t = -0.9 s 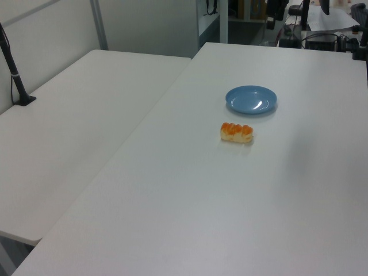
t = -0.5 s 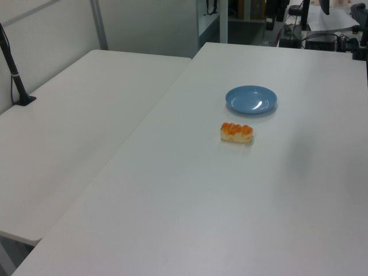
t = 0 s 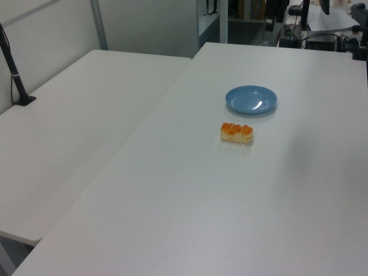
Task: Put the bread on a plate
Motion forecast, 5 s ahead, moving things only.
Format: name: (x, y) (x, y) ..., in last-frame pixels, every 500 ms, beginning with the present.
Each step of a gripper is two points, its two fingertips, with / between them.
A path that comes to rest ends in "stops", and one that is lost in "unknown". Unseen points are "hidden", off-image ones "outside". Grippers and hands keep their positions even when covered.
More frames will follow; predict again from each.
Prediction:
bread roll with orange top: (237, 133) (237, 133) (237, 133) (237, 133) (237, 133) (237, 133) (237, 133) (237, 133) (235, 129) (234, 104) (241, 86)
gripper: (280, 22)/(270, 30) (280, 29)/(271, 37) (260, 54)/(252, 64) (253, 77)/(246, 88) (244, 98)/(238, 109) (246, 114)/(240, 127) (245, 118)/(239, 132) (244, 123)/(238, 138) (241, 132)/(239, 137) (239, 105)/(236, 110) (247, 86)/(243, 90)

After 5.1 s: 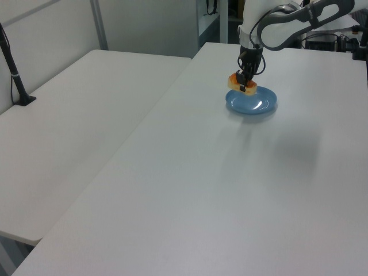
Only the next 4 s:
bread roll with orange top: (242, 85) (247, 95) (248, 98) stops
gripper: (248, 87)/(244, 90) (252, 97)/(249, 100) (256, 96)/(248, 103) (256, 74)/(243, 85) (280, 30)/(268, 41) (283, 18)/(274, 28) (282, 18)/(277, 27) (280, 18)/(272, 28) (283, 17)/(271, 26)

